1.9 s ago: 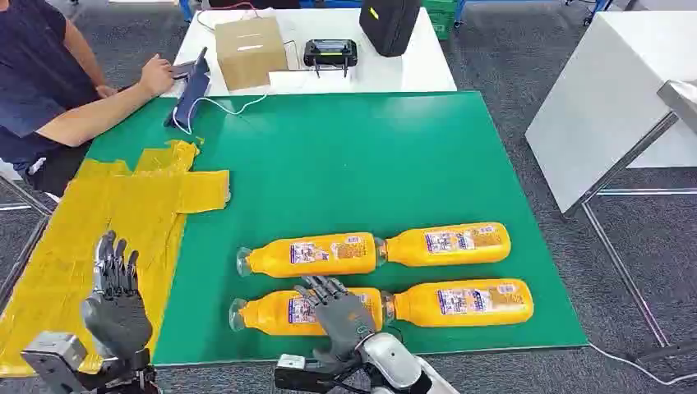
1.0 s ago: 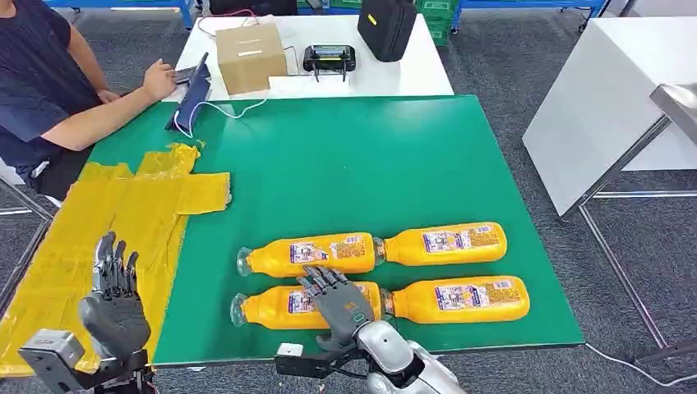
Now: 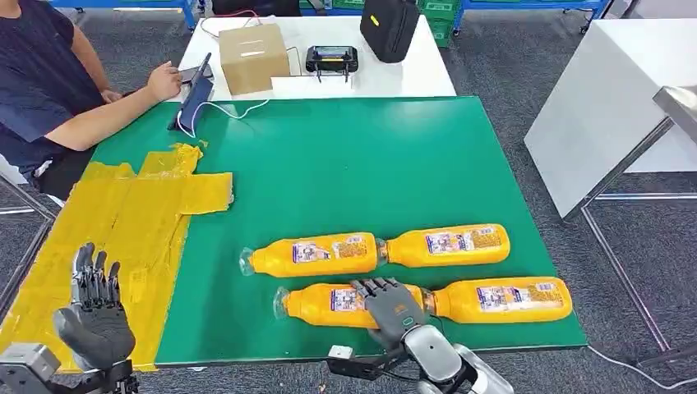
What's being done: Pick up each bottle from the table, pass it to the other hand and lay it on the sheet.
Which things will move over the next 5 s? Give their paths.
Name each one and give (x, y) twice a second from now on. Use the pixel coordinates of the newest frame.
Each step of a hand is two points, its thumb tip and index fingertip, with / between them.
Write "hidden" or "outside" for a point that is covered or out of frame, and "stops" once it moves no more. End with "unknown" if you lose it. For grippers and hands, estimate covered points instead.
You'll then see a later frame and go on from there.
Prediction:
orange juice bottle: (352, 305) (372, 309) (310, 288) (285, 263) (245, 239) (215, 242) (161, 293) (150, 324) (145, 332) (144, 335) (147, 317)
orange juice bottle: (500, 300) (517, 300) stops
left robot hand: (60, 313)/(88, 244) (56, 313)/(86, 244) (77, 295)/(106, 232) (172, 297)/(176, 238) (243, 298)/(224, 239) (230, 306)/(212, 246) (204, 313)/(179, 244) (199, 330)/(188, 269) (194, 337)/(187, 283) (196, 341)/(190, 285) (176, 334)/(168, 278)
right robot hand: (369, 332)/(353, 283) (390, 334)/(371, 287) (351, 324)/(332, 271) (308, 307)/(306, 245) (260, 286)/(268, 222) (239, 288)/(241, 224) (207, 332)/(190, 262) (205, 348)/(180, 285) (205, 354)/(185, 291) (207, 358)/(187, 292) (225, 355)/(209, 282)

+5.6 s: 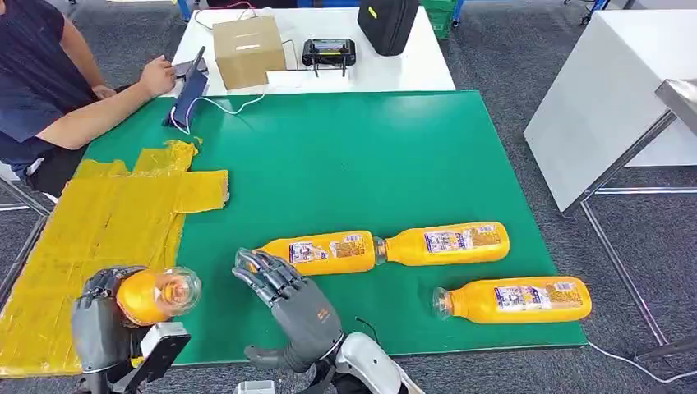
orange juice bottle: (150, 296) (149, 279) (147, 262) (148, 258) (150, 257) (157, 256) (174, 255) (172, 251) (128, 204) (108, 131) (149, 112)
orange juice bottle: (310, 256) (310, 256) (310, 256) (310, 256) (310, 256) (310, 256) (310, 256) (312, 257) (294, 245) (259, 225) (243, 219)
left robot hand: (153, 327)/(142, 269) (161, 304)/(155, 252) (170, 282)/(169, 235) (175, 276)/(174, 228) (179, 273)/(177, 223) (176, 258)/(177, 214) (147, 236)/(176, 194) (132, 222)/(179, 178) (130, 227)/(167, 182) (141, 250)/(152, 205) (182, 259)/(173, 221)
right robot hand: (247, 352)/(234, 271) (249, 320)/(243, 240) (250, 289)/(251, 210) (264, 265)/(270, 204) (282, 243)/(293, 204) (305, 254)/(306, 208) (320, 273)/(314, 222) (329, 279)/(324, 234) (317, 273)/(314, 229) (292, 263)/(289, 213) (279, 261)/(277, 207)
human hand on the left: (171, 66)/(163, 56) (174, 70)/(167, 60) (178, 74)/(170, 64) (178, 73)/(168, 63) (177, 71)/(165, 59) (137, 95)/(142, 98) (120, 181)/(127, 210) (127, 225)/(118, 268) (104, 186)/(109, 222) (98, 135)/(138, 158) (135, 115)/(159, 130)
human hand on the right: (114, 90)/(109, 99) (120, 94)/(114, 103) (125, 98)/(119, 107) (127, 98)/(120, 107) (128, 97)/(121, 107) (129, 98)/(120, 109) (127, 96)/(117, 110) (126, 96)/(115, 110) (124, 96)/(113, 110) (119, 94)/(109, 106) (119, 94)/(109, 106)

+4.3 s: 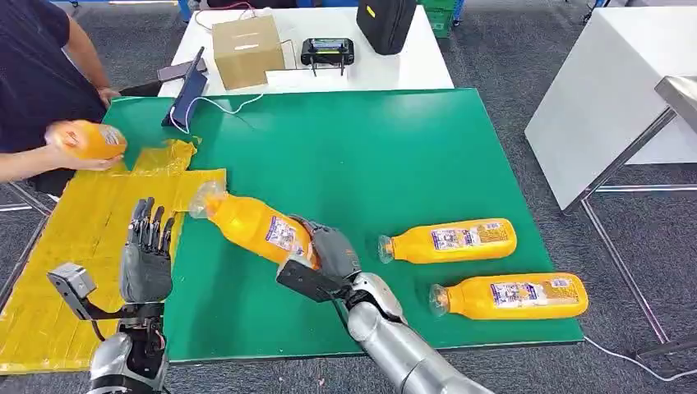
orange juice bottle: (87, 140) (139, 117) (149, 112) stops
orange juice bottle: (262, 230) (253, 218) (218, 228) (188, 261) (159, 295) (155, 304) (156, 307) (175, 286) (182, 268) (173, 267) (162, 266)
left robot hand: (127, 248)/(146, 199) (162, 252)/(161, 215) (220, 278)/(200, 230) (220, 298)/(197, 234) (216, 317)/(192, 238) (211, 324)/(194, 258) (209, 326)/(196, 270) (214, 306)/(193, 253) (201, 293)/(190, 237) (192, 288)/(192, 238) (176, 283)/(177, 238)
right robot hand: (294, 266)/(291, 218) (288, 259)/(285, 207) (257, 270)/(256, 215) (232, 298)/(226, 240) (207, 327)/(196, 267) (208, 333)/(197, 272) (213, 340)/(201, 275) (249, 333)/(236, 258) (330, 284)/(320, 217) (361, 272)/(352, 204) (388, 274)/(383, 202)
human hand on the left: (76, 136)/(122, 159) (131, 132)/(161, 156) (114, 63)/(129, 53) (140, 60)/(142, 48) (170, 62)/(160, 52) (170, 62)/(161, 52) (171, 62)/(163, 52) stops

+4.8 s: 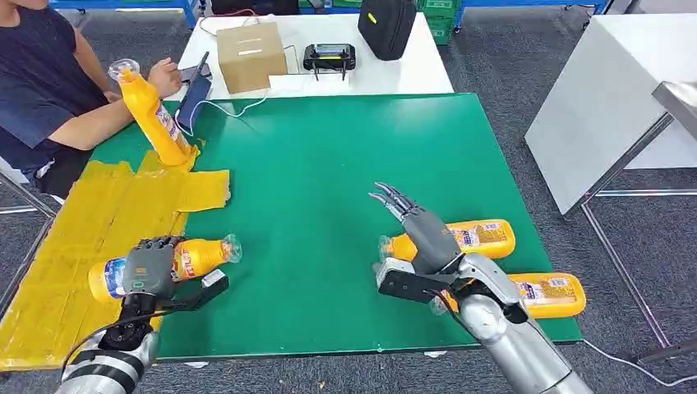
orange juice bottle: (162, 267) (162, 264) (162, 262) (162, 260) (162, 260) (161, 259) (141, 253) (63, 231) (43, 172) (69, 114) (104, 117)
orange juice bottle: (513, 298) (513, 298) (513, 298) (513, 298) (513, 298) (513, 298) (513, 298) (511, 296) (505, 290) (499, 285) (500, 284)
left robot hand: (182, 285)/(182, 238) (167, 279)/(170, 237) (152, 273)/(157, 236) (137, 267)/(145, 235) (116, 283)/(162, 223) (117, 282)/(164, 220) (113, 282)/(162, 219) (114, 279)/(161, 218) (119, 273)/(166, 214) (125, 266)/(171, 210) (127, 263)/(173, 208)
right robot hand: (376, 267)/(370, 195) (407, 285)/(402, 212) (437, 303)/(433, 229) (468, 321)/(465, 246) (514, 302)/(522, 239) (528, 295)/(533, 243) (545, 314)/(539, 262) (544, 323)/(543, 270) (530, 317)/(527, 266) (521, 308)/(512, 262) (522, 306)/(514, 265)
human hand on the left: (176, 69)/(168, 59) (171, 64)/(161, 54) (165, 60)/(155, 50) (159, 56)/(148, 46) (111, 121)/(115, 138) (135, 230)/(101, 275) (117, 229)/(95, 269) (45, 192)/(29, 222) (42, 160)/(47, 183) (82, 144)/(108, 162) (111, 147)/(131, 164)

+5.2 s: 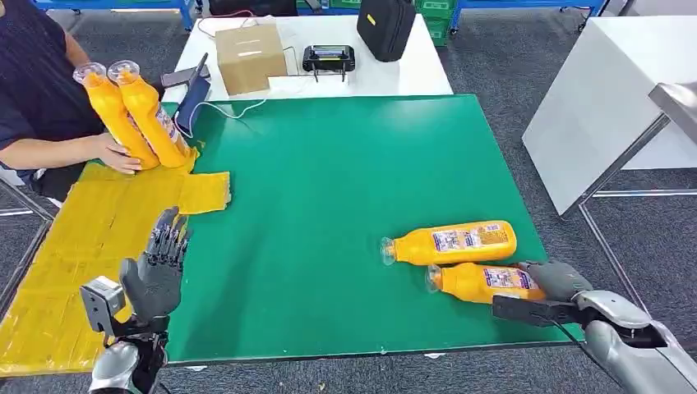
orange juice bottle: (501, 284) (351, 215) (272, 195) (214, 197) (175, 233) (165, 255) (163, 260) (170, 270) (176, 286) (165, 294) (157, 288)
left robot hand: (127, 262)/(174, 208) (163, 253)/(201, 195) (204, 246)/(213, 190) (234, 244)/(216, 190) (212, 260)/(196, 204) (203, 277)/(189, 231) (202, 282)/(187, 238) (203, 291)/(190, 244) (201, 305)/(194, 252) (191, 308)/(192, 256) (199, 295)/(189, 242)
right robot hand: (523, 306)/(514, 266) (358, 261)/(376, 214) (283, 254)/(303, 201) (234, 262)/(251, 206) (210, 291)/(225, 235) (212, 300)/(217, 250) (212, 302)/(215, 254) (286, 267)/(288, 213) (392, 215)/(395, 153) (431, 204)/(434, 140) (441, 215)/(439, 151)
human hand on the left: (123, 148)/(141, 164) (122, 72)/(133, 67) (133, 72)/(141, 64) (144, 87)/(150, 79) (144, 87)/(150, 79) (144, 87)/(150, 79) (144, 87)/(150, 79) (147, 87)/(154, 79) (150, 87)/(159, 79) (151, 88)/(160, 81) (155, 92)/(164, 86)

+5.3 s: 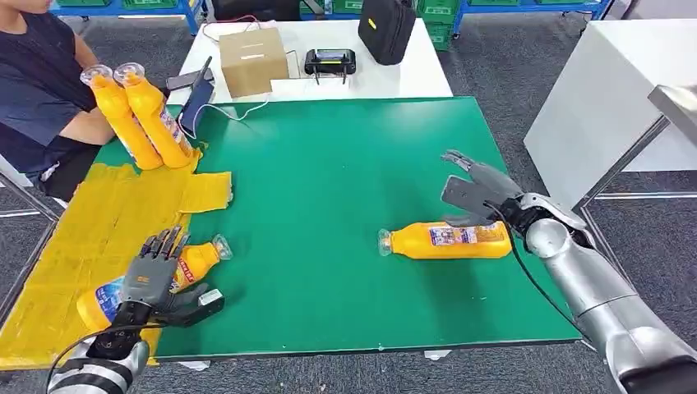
orange juice bottle: (156, 115) (156, 115) (156, 115) (154, 112) (154, 112) (154, 112) (154, 112) (151, 114) (146, 118) (135, 127) (126, 127)
orange juice bottle: (123, 119) (123, 119) (122, 115) (122, 115) (121, 114) (120, 113) (120, 113) (118, 115) (112, 120) (101, 129) (93, 130)
orange juice bottle: (153, 284) (150, 282) (150, 268) (150, 268) (150, 268) (139, 265) (120, 260) (56, 222) (36, 141) (64, 133) (58, 135)
orange juice bottle: (449, 238) (449, 242) (451, 241) (464, 242) (478, 243) (483, 243) (483, 245) (484, 249) (486, 260) (471, 258) (462, 251)
left robot hand: (204, 287)/(187, 234) (203, 286)/(190, 236) (181, 276)/(190, 229) (172, 282)/(186, 230) (162, 289)/(177, 234) (153, 294)/(168, 239) (146, 298)/(162, 245) (148, 292)/(165, 239) (157, 281)/(175, 230) (159, 262)/(178, 211) (156, 246)/(173, 194)
right robot hand: (446, 221)/(442, 157) (438, 235)/(428, 175) (436, 263)/(425, 211) (456, 265)/(444, 210) (486, 265)/(473, 210) (505, 265)/(491, 209) (513, 266)/(500, 208) (529, 284)/(513, 230) (530, 296)/(519, 247) (512, 294)/(508, 249) (503, 290)/(499, 245)
human hand on the left: (157, 95)/(167, 89) (157, 95)/(167, 89) (157, 93)/(167, 86) (119, 96)/(129, 100) (105, 174)/(90, 191) (105, 228)/(79, 252) (94, 235)/(75, 265) (47, 209)/(30, 236) (44, 160)/(66, 178) (69, 163)/(86, 179) (59, 165)/(72, 183)

